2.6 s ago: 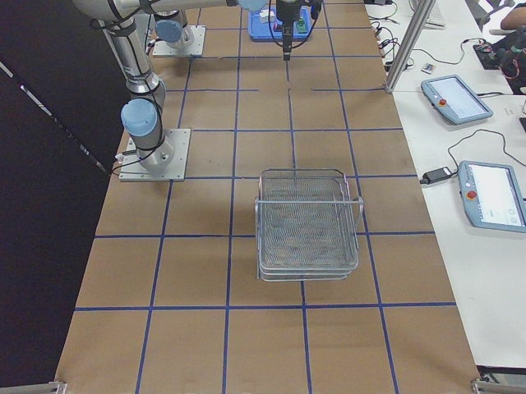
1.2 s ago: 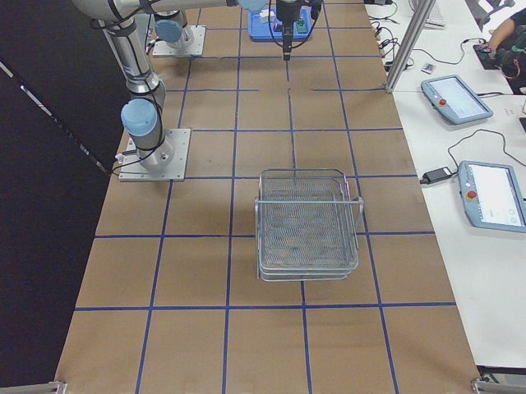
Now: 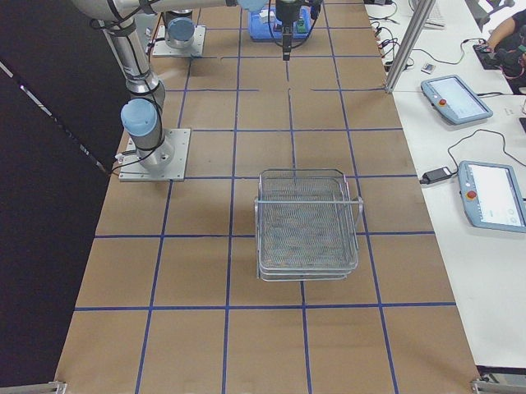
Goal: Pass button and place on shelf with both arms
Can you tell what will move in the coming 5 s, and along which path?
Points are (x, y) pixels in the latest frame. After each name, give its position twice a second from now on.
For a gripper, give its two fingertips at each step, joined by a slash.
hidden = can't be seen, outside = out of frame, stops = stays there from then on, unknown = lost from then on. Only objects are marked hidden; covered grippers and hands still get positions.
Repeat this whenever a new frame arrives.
red push button: (279, 25) (279, 25) (279, 25) (279, 25) (279, 25) (276, 25) (272, 26) (267, 30) (262, 34) (261, 34) hidden
right gripper: (287, 60)/(287, 55) (287, 60)/(287, 55) (287, 60)/(287, 55) (287, 60)/(287, 55) (287, 60)/(287, 55) (287, 60)/(287, 55) (287, 60)/(287, 55) (288, 58)/(288, 54) (289, 57)/(289, 52) (291, 52)/(291, 47) (287, 49)/(287, 44)
left gripper: (279, 16)/(279, 12) (280, 22)/(280, 18) (280, 25)/(280, 21) (280, 26)/(280, 23) (280, 26)/(280, 23) (277, 27)/(277, 23) (272, 29)/(272, 25) (268, 32)/(268, 29) (263, 35)/(263, 32) (262, 36)/(262, 33) outside

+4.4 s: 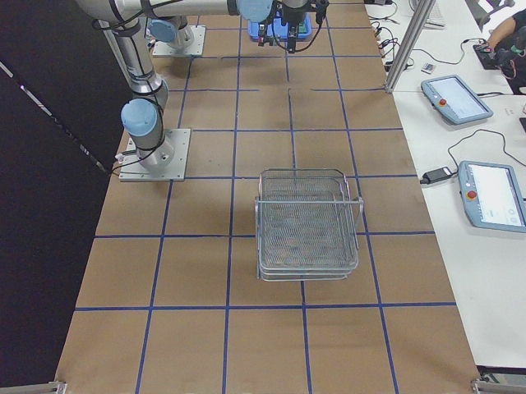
red push button: (261, 34) hidden hidden hidden hidden hidden hidden (285, 39) (291, 67) (297, 99) (299, 161)
right gripper: (292, 53)/(292, 48) (288, 50)/(288, 45) (285, 47)/(285, 42) (283, 45)/(283, 40) (281, 42)/(281, 38) (282, 41)/(282, 37) (286, 42)/(286, 37) (289, 42)/(289, 38) (296, 71)/(296, 66) (303, 103)/(303, 98) (306, 165)/(306, 160)

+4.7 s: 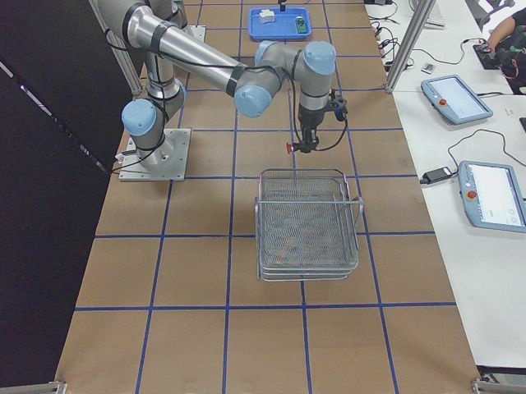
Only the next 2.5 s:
red push button: (299, 147) (299, 168) (299, 186) stops
right gripper: (307, 152)/(307, 146) (305, 171)/(305, 166) (304, 185)/(304, 180) (300, 145)/(300, 139) (297, 104)/(297, 99) (293, 67)/(293, 61)

